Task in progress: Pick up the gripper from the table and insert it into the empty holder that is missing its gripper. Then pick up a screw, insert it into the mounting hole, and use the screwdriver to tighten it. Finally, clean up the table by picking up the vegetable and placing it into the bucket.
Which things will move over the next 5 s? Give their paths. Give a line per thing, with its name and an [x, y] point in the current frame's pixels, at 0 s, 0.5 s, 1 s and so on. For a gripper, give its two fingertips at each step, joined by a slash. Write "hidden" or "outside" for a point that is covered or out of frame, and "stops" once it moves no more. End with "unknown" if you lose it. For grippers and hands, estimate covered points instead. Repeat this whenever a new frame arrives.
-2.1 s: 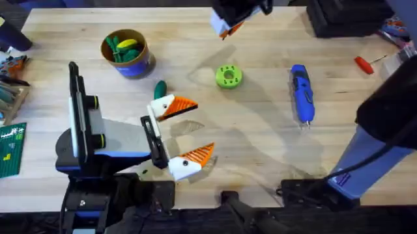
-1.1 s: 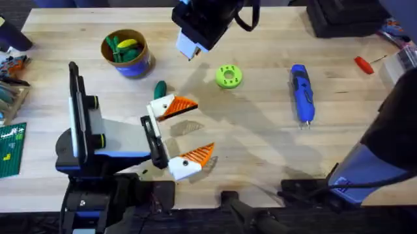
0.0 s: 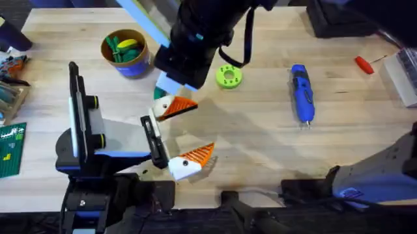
right gripper: [166, 96]/[171, 94] [164, 102]/[169, 101] [163, 104]/[169, 103] stops

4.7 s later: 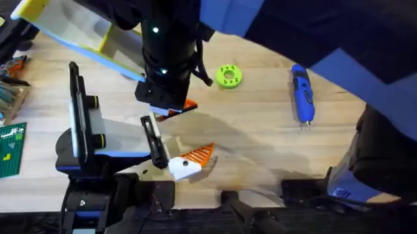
small black screw: hidden hidden hidden hidden hidden hidden [165, 106] [165, 106] [165, 106] [166, 110] [172, 125]
left gripper: [198, 105]/[214, 143] [198, 105]/[214, 143] [198, 105]/[214, 143] [198, 105]/[214, 143] [198, 105]/[214, 143] [198, 105]/[214, 143] [198, 105]/[214, 143] [198, 105]/[214, 143] [198, 105]/[214, 143] [200, 109]/[213, 139] [205, 122]/[206, 124]
right gripper: [163, 107]/[167, 105] [163, 107]/[167, 105] [163, 108]/[167, 105] [162, 111]/[167, 104] [160, 121]/[169, 93] [172, 105]/[183, 77] [205, 82]/[229, 61] [243, 71]/[275, 60] [283, 69]/[320, 68] [291, 68]/[329, 70] [290, 71]/[327, 73]

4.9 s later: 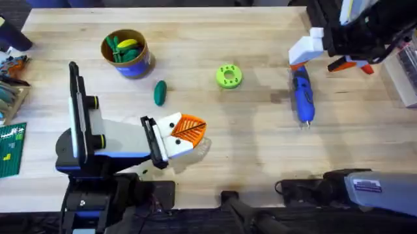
blue electric screwdriver: [303, 94] [303, 94] [303, 94] [303, 94] [303, 94] [303, 94] [305, 90] [306, 73] [305, 20] [273, 3] [239, 1]
right gripper: [291, 68]/[329, 70] [287, 81]/[321, 83] [287, 83]/[319, 84] [286, 85]/[318, 86] [284, 87]/[315, 88] [284, 88]/[314, 89] [294, 84]/[314, 86] [297, 65]/[317, 68] outside outside outside

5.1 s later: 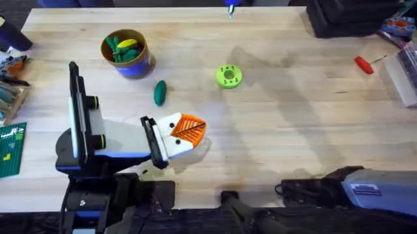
blue electric screwdriver: [232, 1] [215, 4] [201, 14] [187, 27] [184, 35] [183, 43] [177, 49] [174, 54] [171, 58] [169, 62] [168, 65]
right gripper: outside outside outside [174, 6]/[182, 0] [168, 22]/[179, 2] [170, 38]/[181, 12] [164, 55]/[175, 26] [161, 67]/[172, 36] [158, 74]/[169, 42] [156, 80]/[168, 47] [155, 83]/[166, 50]

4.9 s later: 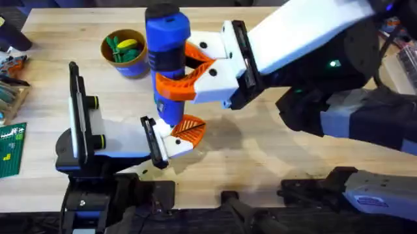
right gripper: [156, 83]/[167, 49] [154, 86]/[165, 53] [152, 90]/[163, 56] [152, 90]/[163, 56] [154, 87]/[165, 53] [154, 87]/[165, 53] [153, 87]/[164, 54] [153, 88]/[164, 54] [153, 88]/[164, 54] [153, 88]/[163, 54] [149, 70]/[160, 43]

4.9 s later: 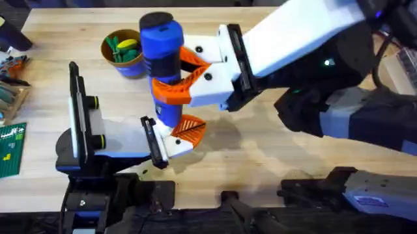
small black screw: hidden [172, 125] [172, 125] [172, 125] [172, 125] [170, 119] [166, 108] hidden hidden hidden hidden
blue electric screwdriver: [164, 68] [158, 19] [249, 25] [294, 44] [295, 66] [291, 72] stops
left gripper: [205, 122]/[206, 124] [205, 122]/[206, 124] [205, 122]/[206, 124] [205, 122]/[206, 124] [205, 122]/[206, 124] [203, 116]/[209, 131] [199, 107]/[214, 141] [188, 92]/[201, 119] [175, 76]/[183, 88] [164, 65]/[168, 64] [165, 78]/[170, 79]
right gripper: [152, 88]/[163, 54] [137, 0]/[147, 0] [228, 8]/[238, 3] [275, 43]/[281, 28] [278, 75]/[281, 57] [276, 73]/[284, 53] [276, 56]/[293, 34] [284, 51]/[298, 36] [293, 50]/[302, 43] [293, 77]/[298, 73] [290, 84]/[296, 79]

